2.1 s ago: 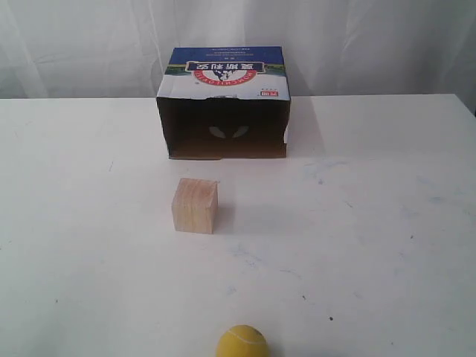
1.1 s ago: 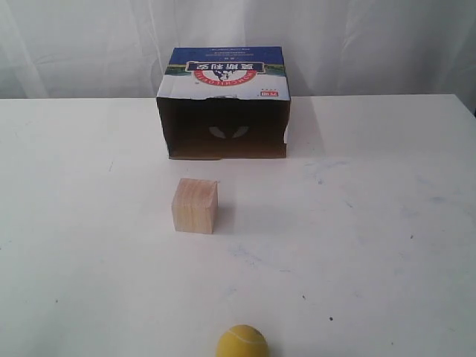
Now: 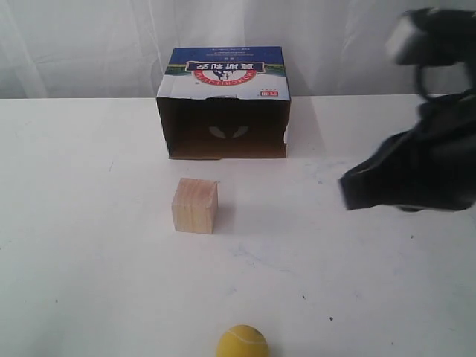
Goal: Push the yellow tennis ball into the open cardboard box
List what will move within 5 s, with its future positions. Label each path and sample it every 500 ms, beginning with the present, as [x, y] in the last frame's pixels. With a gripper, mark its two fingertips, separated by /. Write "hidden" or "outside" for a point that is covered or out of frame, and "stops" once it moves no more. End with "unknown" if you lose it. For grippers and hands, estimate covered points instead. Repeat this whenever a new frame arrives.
yellow tennis ball: [242, 350] hidden hidden hidden [248, 347] [269, 330] [276, 318] [261, 310] [251, 306] [277, 291] [314, 261]
robot's right gripper: [353, 187]/[353, 187] [240, 297]/[240, 297] [233, 344]/[233, 344] outside [250, 341]/[250, 341] [295, 305]/[295, 305] [319, 244]/[319, 244] [273, 286]/[273, 286] [262, 300]/[262, 300] [297, 287]/[297, 287] [326, 235]/[326, 235]

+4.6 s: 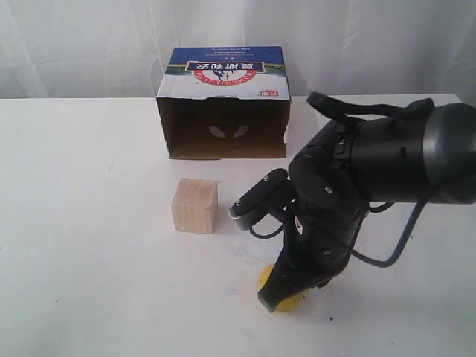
yellow tennis ball: [282, 288] [322, 254] [340, 229] [329, 223] [317, 218] [310, 209] [264, 164] [208, 111] [205, 118] [233, 120] [244, 111]
robot's right gripper: [313, 277]/[313, 276] [329, 228]/[329, 228] [350, 212]/[350, 212] [322, 200]/[322, 200] [336, 189]/[337, 189] [347, 239]/[347, 239] [347, 39]/[347, 39] [353, 153]/[354, 153] [362, 166]/[362, 166] [356, 157]/[356, 157] [361, 154]/[361, 154]

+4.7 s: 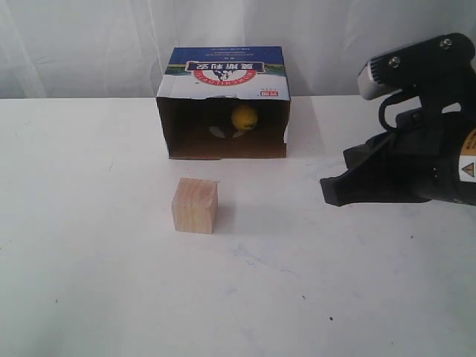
yellow tennis ball: [245, 118] [244, 107] [241, 97] [230, 96] [217, 100] [206, 108] [201, 115] [208, 119] [214, 120] [207, 118] [201, 116]
robot's right gripper: [356, 157]/[356, 157] [364, 149]/[364, 149] [435, 166]/[435, 166] outside outside outside outside outside outside stops

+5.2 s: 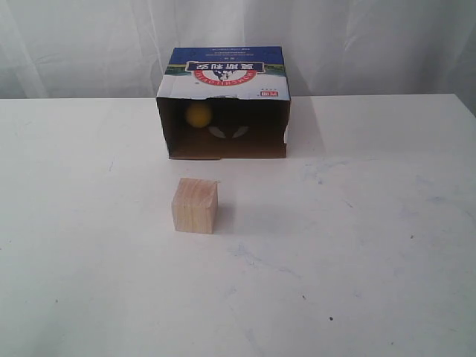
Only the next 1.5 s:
yellow tennis ball: [199, 115] [204, 109] [204, 106] [203, 102]

